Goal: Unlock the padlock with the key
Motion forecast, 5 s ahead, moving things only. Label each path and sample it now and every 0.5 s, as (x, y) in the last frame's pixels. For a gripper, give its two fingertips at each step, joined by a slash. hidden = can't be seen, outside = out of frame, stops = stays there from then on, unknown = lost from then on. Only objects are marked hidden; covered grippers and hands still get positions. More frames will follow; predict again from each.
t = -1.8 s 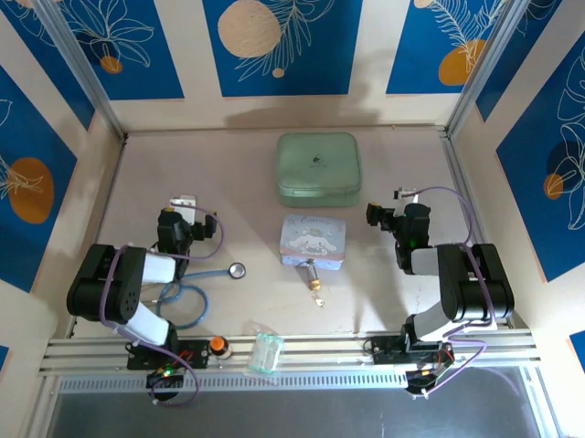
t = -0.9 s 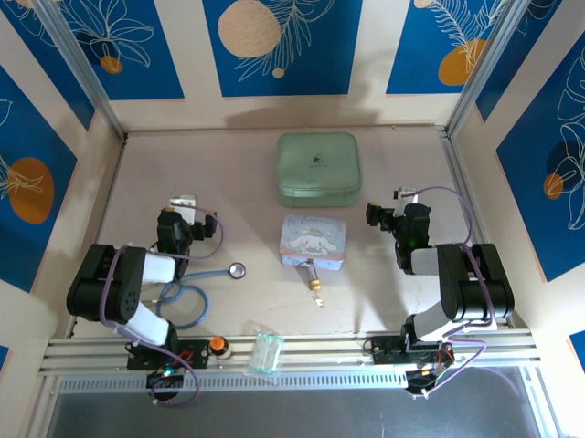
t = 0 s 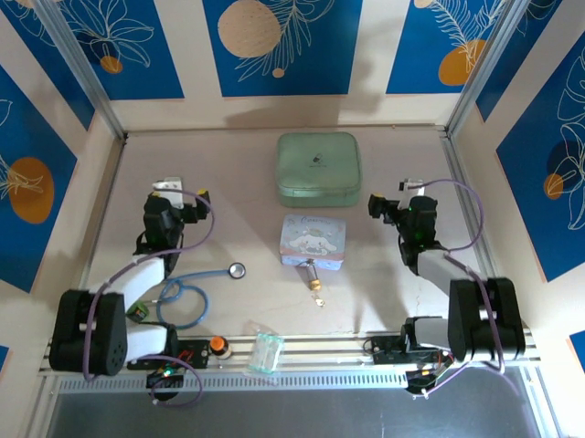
robot's left gripper: (167, 192)/(200, 191) (199, 208)/(224, 196) (256, 249)/(283, 243) (259, 259)/(286, 253) (258, 267)/(285, 260) (260, 269)/(287, 262) (268, 272)/(294, 267) stops
robot's right gripper: (378, 196)/(409, 198) (361, 214)/(387, 221) (327, 279)/(343, 278) (318, 307)/(332, 305) (317, 307)/(329, 305) (324, 305)/(329, 304) (327, 301)/(327, 301) (324, 299)/(330, 298) (325, 294)/(337, 293) (318, 293)/(328, 290) (323, 293)/(326, 292)

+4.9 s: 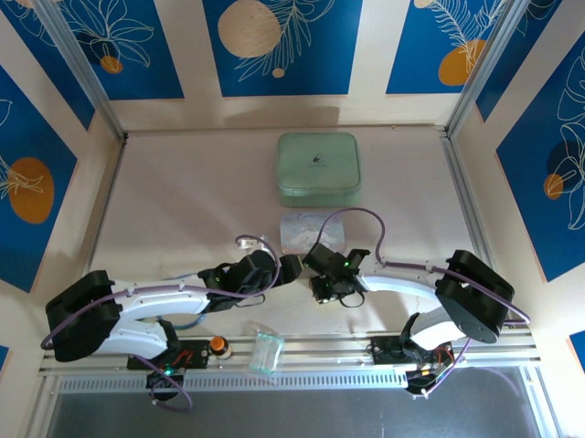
small metal key: (318, 300) (312, 295) (307, 288) (303, 281) (300, 278) (299, 276) (298, 273) (299, 255) stops
robot's left gripper: (271, 270)/(296, 263) (270, 276)/(290, 268) (285, 279)/(298, 271) (293, 280)/(303, 269) (295, 274)/(298, 271) (293, 272)/(293, 272) (292, 267)/(292, 266) (296, 248)/(296, 248) stops
robot's right gripper: (322, 293)/(327, 292) (321, 294)/(321, 294) (314, 282)/(314, 282) (310, 272)/(310, 272) (306, 271)/(306, 271) (306, 273)/(306, 273) (301, 265)/(317, 270) (310, 252)/(316, 250) (301, 258)/(303, 256) stops

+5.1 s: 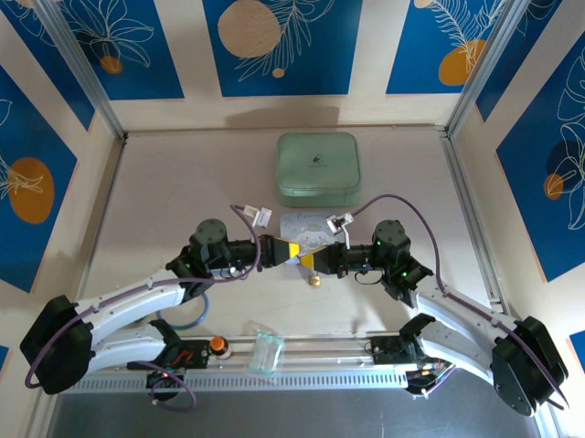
small metal key: (299, 255) (314, 263) (329, 270) (339, 275) (344, 280) (342, 284) (338, 288) (336, 288) stops
robot's left gripper: (299, 246)/(299, 246) (282, 236)/(294, 239) (284, 264)/(303, 264) (302, 271)/(321, 273) (307, 273)/(320, 274) (312, 274)/(319, 274) stops
robot's right gripper: (302, 259)/(302, 258) (308, 260)/(308, 260) (331, 271)/(331, 271) (345, 280)/(345, 280) (347, 280)/(347, 280) (346, 285)/(346, 285) (341, 287)/(341, 287) (339, 289)/(339, 289) (338, 289)/(338, 289) (338, 290)/(338, 290) (334, 293)/(334, 293)

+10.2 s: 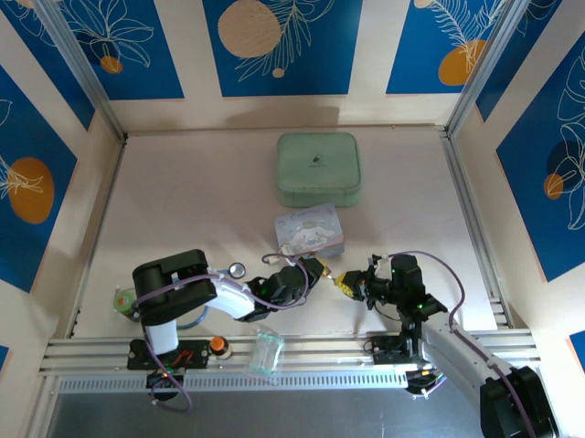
robot's right gripper: (338, 280)/(338, 280) (338, 277)/(338, 277) (338, 277)/(338, 277) (338, 276)/(338, 276) (338, 275)/(338, 275) (341, 270)/(341, 270) (341, 269)/(341, 269) (339, 270)/(339, 270) (340, 278)/(340, 278) (344, 272)/(344, 272) (345, 268)/(345, 268)

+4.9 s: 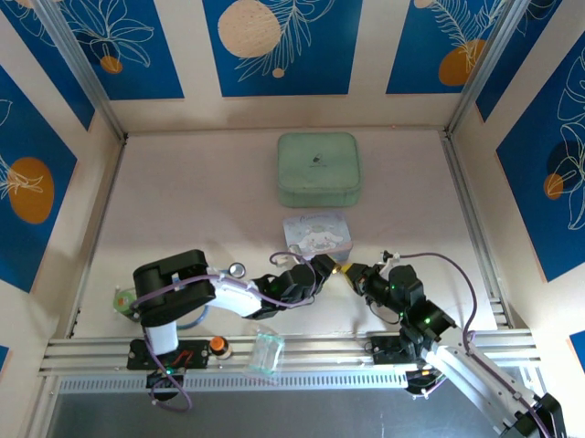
small metal key: (341, 268) (336, 300) (335, 315) (335, 321) (335, 323) (335, 323) hidden hidden hidden (333, 294) (328, 291)
robot's left gripper: (327, 272)/(333, 263) (326, 273)/(332, 264) (322, 275)/(329, 266) (304, 281)/(322, 269) (285, 267)/(310, 258) (282, 267)/(307, 261) (281, 269)/(306, 263) (280, 272)/(304, 264) (276, 275)/(300, 267) (279, 270)/(300, 266) (313, 264)/(325, 267)
robot's right gripper: (345, 269)/(345, 269) (346, 270)/(346, 270) (352, 275)/(352, 275) (335, 286)/(360, 295) (339, 290)/(363, 298) (338, 318)/(356, 319) (333, 323)/(346, 322) (336, 327)/(344, 326) (337, 324)/(339, 324) (337, 307)/(337, 307) (325, 294)/(325, 294)

